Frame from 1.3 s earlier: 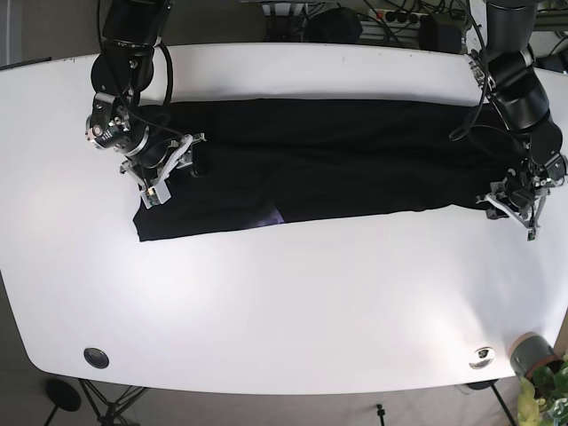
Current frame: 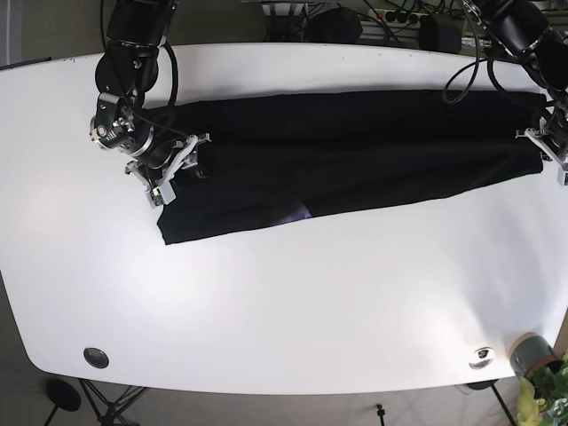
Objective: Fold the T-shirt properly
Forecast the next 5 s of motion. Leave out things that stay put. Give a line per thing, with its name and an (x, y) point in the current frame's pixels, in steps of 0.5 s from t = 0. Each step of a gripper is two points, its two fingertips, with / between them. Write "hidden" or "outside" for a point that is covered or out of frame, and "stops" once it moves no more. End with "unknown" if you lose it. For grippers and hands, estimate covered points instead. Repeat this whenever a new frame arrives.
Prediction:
black T-shirt: (335, 154) (335, 154) (335, 154) (335, 154) (335, 155) (311, 182) (292, 190) stops
robot's left gripper: (547, 160)/(546, 160) (555, 157)/(527, 156) (550, 172)/(521, 169) (539, 140)/(512, 137) (532, 133)/(507, 129) (504, 177)/(479, 173) (493, 190)/(469, 185) (534, 204)/(507, 205) (513, 187)/(486, 191) (499, 190)/(472, 192) (486, 192)/(468, 194)
robot's right gripper: (206, 175)/(185, 181) (202, 180)/(180, 187) (217, 189)/(193, 199) (244, 170)/(222, 181) (248, 168)/(228, 176) (214, 184)/(194, 189) (183, 192)/(162, 195) stops

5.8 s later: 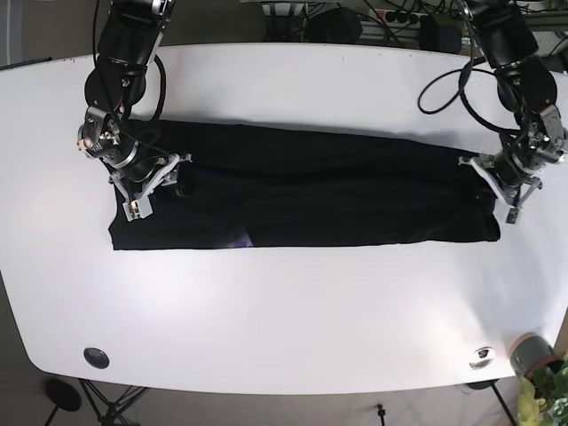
black T-shirt: (294, 189) (260, 188) (250, 187) stops
robot's left gripper: (471, 200)/(466, 198) (376, 204)/(371, 200) (325, 203)/(320, 199) (326, 212)/(312, 200) (287, 219)/(270, 200) (300, 228)/(283, 208) (318, 223)/(299, 205) (392, 210)/(374, 197) (396, 196)/(378, 184) (384, 205)/(365, 191) (392, 189)/(374, 176)
robot's right gripper: (187, 192)/(166, 195) (191, 193)/(170, 196) (191, 193)/(171, 197) (191, 193)/(171, 197) (191, 195)/(170, 199) (191, 195)/(170, 199) (189, 195)/(168, 199) (200, 222)/(178, 229) (249, 207)/(229, 215) (303, 206)/(284, 218) (279, 221)/(261, 226)

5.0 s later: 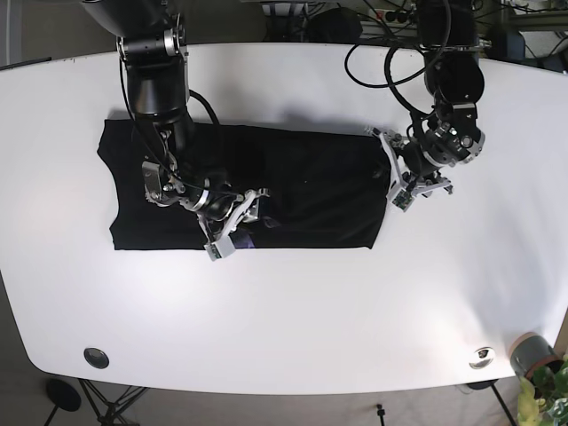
black T-shirt: (246, 187) (244, 187) (243, 187) (243, 187) (243, 187) (245, 187) (247, 187) (248, 187) (246, 190) (225, 194) (218, 196)
robot's left gripper: (392, 189)/(374, 176) (392, 188)/(374, 176) (387, 216)/(368, 202) (367, 224)/(351, 214) (360, 216)/(354, 212) (363, 214)/(357, 211) (363, 213)/(357, 210) (363, 213)/(357, 209) (362, 212)/(357, 209) (336, 211)/(330, 208) (300, 211)/(294, 208)
robot's right gripper: (279, 221)/(261, 226) (265, 226)/(246, 232) (170, 248)/(150, 247) (102, 227)/(78, 217) (89, 200)/(68, 187) (107, 192)/(87, 179) (154, 198)/(131, 188) (149, 192)/(139, 188) (135, 199)/(132, 199) (116, 215)/(112, 215) (166, 227)/(162, 228)

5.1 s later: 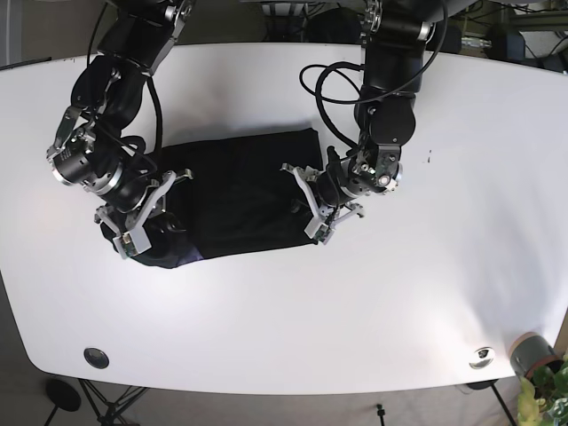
black T-shirt: (217, 196) (231, 194) (236, 193) (236, 192) (236, 192) (237, 192) (238, 192) (237, 191) (237, 192) (236, 174) (244, 170)
robot's left gripper: (296, 211)/(290, 207) (292, 209)/(286, 206) (292, 209)/(286, 206) (293, 210)/(287, 206) (294, 210)/(288, 206) (294, 235)/(287, 231) (320, 210)/(314, 206) (318, 193)/(312, 190) (318, 199)/(312, 196) (311, 199)/(305, 196) (332, 208)/(326, 206)
robot's right gripper: (182, 227)/(178, 229) (248, 218)/(244, 220) (261, 214)/(254, 218) (285, 201)/(259, 217) (223, 223)/(193, 237) (212, 219)/(183, 232) (213, 227)/(180, 239) (230, 214)/(212, 222) (245, 203)/(243, 204) (287, 176)/(285, 177) (295, 155)/(280, 165)

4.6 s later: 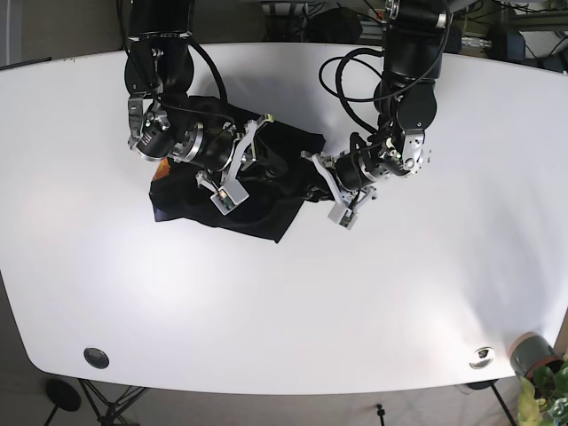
black T-shirt: (235, 168) (246, 170) (249, 171) (249, 171) (249, 171) (249, 171) (250, 172) (253, 176) (258, 181) (262, 185) (262, 185)
robot's left gripper: (311, 199)/(305, 196) (342, 216)/(336, 213) (378, 249)/(371, 247) (336, 244)/(329, 240) (276, 210)/(271, 204) (298, 195)/(292, 189) (322, 181)/(317, 176) (331, 206)/(325, 201) (357, 215)/(351, 211) (374, 207)/(367, 203) (373, 205)/(367, 201)
robot's right gripper: (283, 173)/(281, 175) (298, 152)/(278, 165) (318, 155)/(296, 175) (256, 192)/(229, 212) (229, 194)/(196, 213) (258, 197)/(221, 224) (241, 216)/(238, 218) (242, 238)/(238, 241) (260, 252)/(256, 255) (297, 241)/(279, 249) (301, 264)/(275, 278)

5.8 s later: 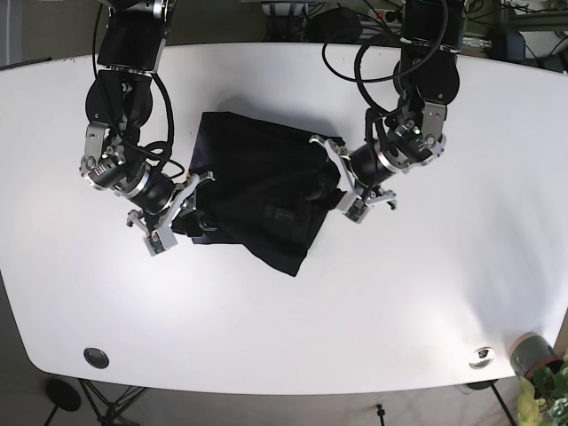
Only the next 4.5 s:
black T-shirt: (262, 186) (261, 187) (260, 188) (262, 189) (262, 192) (262, 203) (270, 203) (278, 204) stops
robot's left gripper: (322, 209)/(310, 199) (305, 204)/(280, 188) (345, 183)/(322, 169) (350, 186)/(327, 173) (353, 201)/(330, 188) (355, 233)/(332, 221) (345, 257)/(323, 245) (346, 282)/(323, 267) (345, 290)/(318, 274) (298, 258)/(256, 237)
robot's right gripper: (213, 227)/(199, 233) (213, 226)/(204, 229) (204, 216)/(196, 218) (197, 215)/(189, 216) (188, 215)/(180, 216) (191, 188)/(183, 190) (239, 160)/(231, 164) (239, 166)/(231, 170) (197, 186)/(188, 190) (186, 192)/(177, 196)

